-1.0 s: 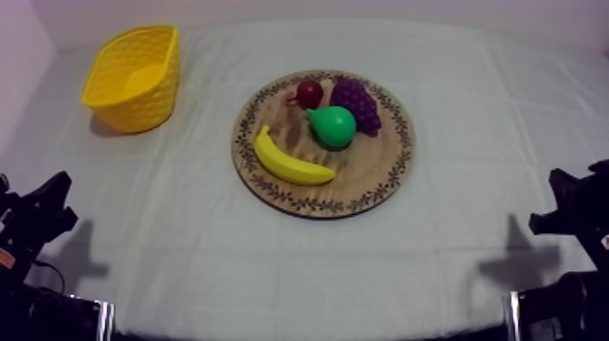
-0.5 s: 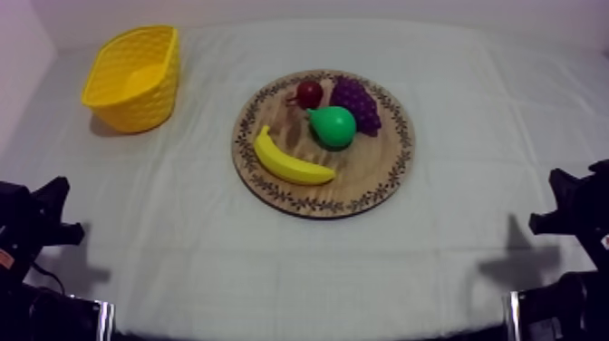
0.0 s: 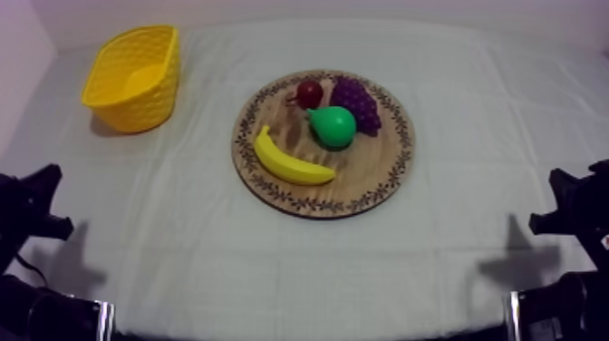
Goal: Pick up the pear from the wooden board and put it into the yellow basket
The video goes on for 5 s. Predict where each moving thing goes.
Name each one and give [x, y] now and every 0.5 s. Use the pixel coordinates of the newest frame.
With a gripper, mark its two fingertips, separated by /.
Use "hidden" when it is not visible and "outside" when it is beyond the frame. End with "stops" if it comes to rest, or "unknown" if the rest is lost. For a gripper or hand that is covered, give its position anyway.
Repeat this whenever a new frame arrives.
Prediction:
green pear: [333, 126] [333, 126] [333, 126] [333, 126] [333, 126] [333, 126] [333, 126] hidden hidden hidden [116, 36]
robot's left gripper: [59, 174]/[59, 174] [53, 29]/[53, 29] outside [285, 96]/[285, 96] [271, 87]/[298, 145] [291, 97]/[317, 158] [308, 107]/[334, 160] [326, 118]/[347, 155] [298, 94]/[323, 128] outside/[198, 16] [100, 40]/[131, 53]

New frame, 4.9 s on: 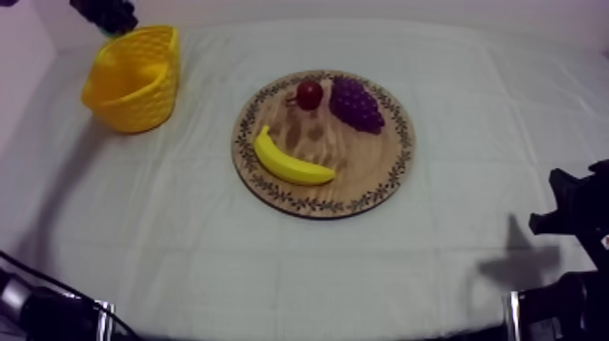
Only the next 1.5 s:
green pear: [112, 24] [130, 87] [135, 87] [140, 88]
robot's left gripper: [102, 27]/[134, 41] [117, 76]/[144, 88] [118, 60]/[131, 65] [92, 38]/[92, 38]

